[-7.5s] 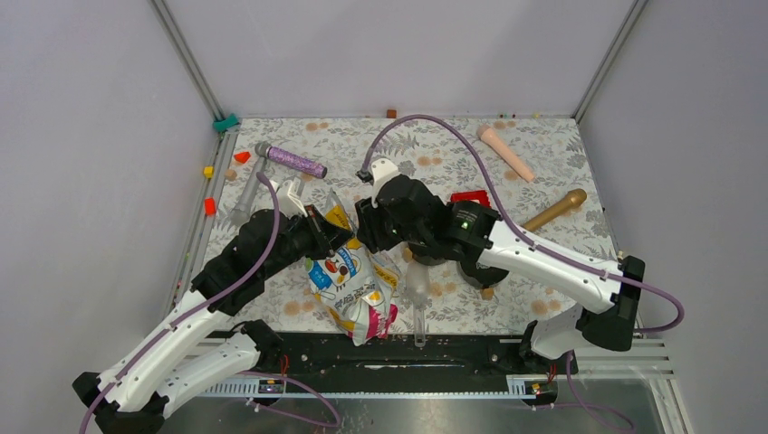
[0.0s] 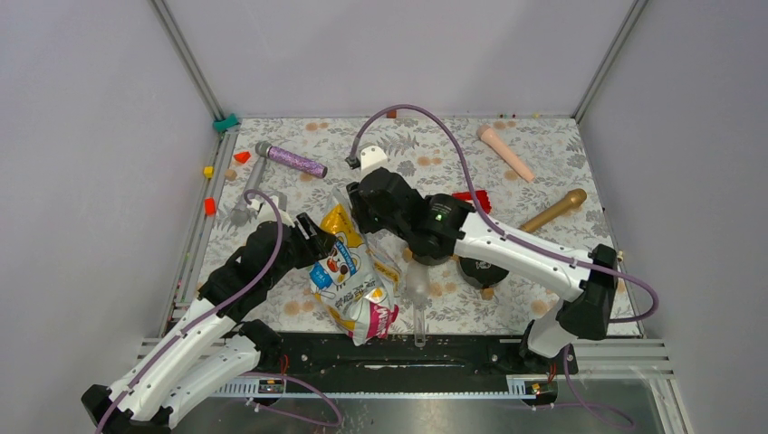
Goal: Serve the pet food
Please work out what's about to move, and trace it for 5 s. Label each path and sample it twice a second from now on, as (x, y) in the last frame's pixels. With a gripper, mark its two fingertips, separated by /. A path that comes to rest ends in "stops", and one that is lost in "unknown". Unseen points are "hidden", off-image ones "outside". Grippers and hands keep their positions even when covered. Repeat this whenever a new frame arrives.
robot's right gripper: (354, 212)/(363, 208) (357, 214)/(366, 210) (344, 207)/(353, 202) (348, 203)/(357, 199) (359, 215)/(368, 212) (355, 211)/(363, 208) (354, 215)/(364, 211) (361, 219)/(371, 214) (359, 218)/(368, 214) (364, 218)/(372, 214) (366, 225)/(374, 221)

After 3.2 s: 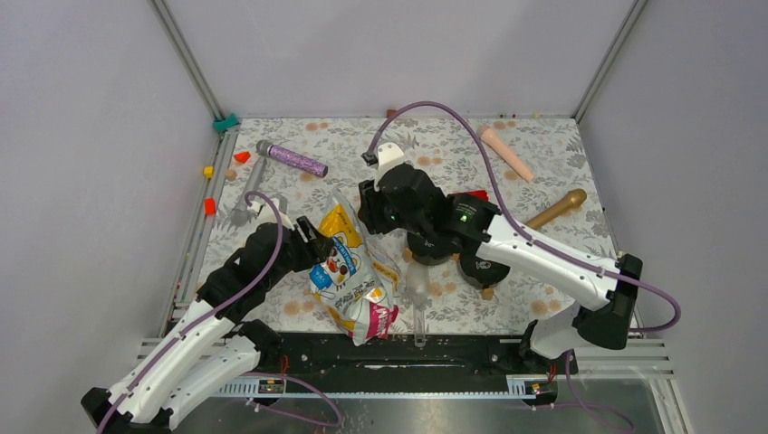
robot's left gripper: (315, 248)/(332, 242) (315, 248)/(333, 242) (315, 248)/(332, 242) (314, 249)/(332, 243) (314, 250)/(332, 244) (314, 249)/(332, 244) (314, 249)/(332, 243) (317, 248)/(330, 243) (317, 233)/(346, 226) (360, 228)/(360, 228) (356, 246)/(357, 247)
robot's right gripper: (359, 214)/(369, 209) (358, 223)/(368, 218) (365, 216)/(373, 212) (364, 220)/(372, 216) (365, 224)/(372, 220) (347, 214)/(355, 210) (342, 216)/(354, 208) (383, 264)/(398, 250) (368, 251)/(386, 238) (368, 247)/(385, 235) (382, 232)/(399, 221)

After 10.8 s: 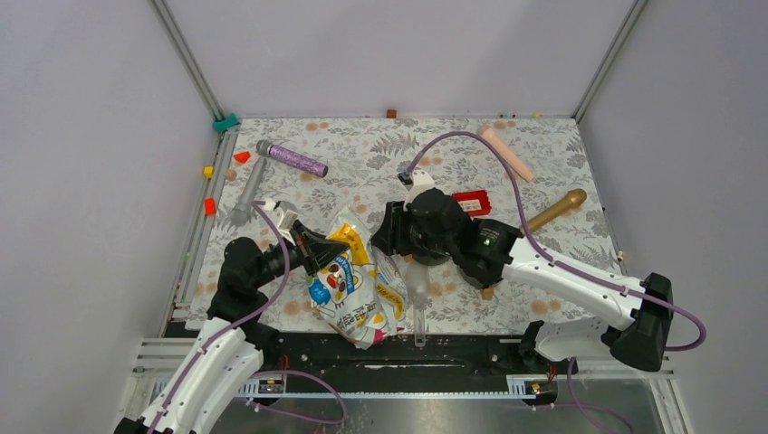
robot's right gripper: (373, 239)/(384, 236) (375, 241)/(384, 238) (377, 238)/(383, 236) (377, 236)/(381, 234) (376, 231)/(380, 229) (371, 226)/(375, 224) (364, 223)/(369, 221) (359, 221)/(365, 219) (358, 219)/(364, 217) (360, 228)/(368, 224) (365, 233)/(372, 229)

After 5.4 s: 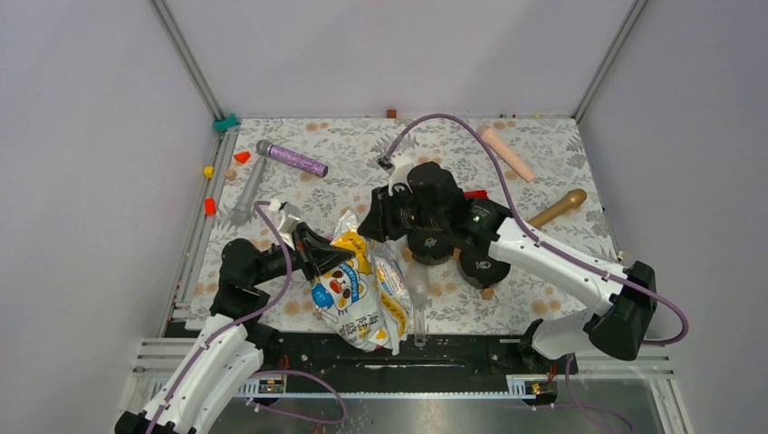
robot's right gripper: (360, 229)/(366, 226) (368, 229)/(379, 223) (371, 230)/(382, 224) (383, 242)/(394, 235) (380, 253)/(390, 247) (382, 247)/(392, 242) (379, 250)/(387, 245) (377, 245)/(385, 242) (377, 242)/(386, 240) (372, 237)/(380, 236) (368, 232)/(377, 231)

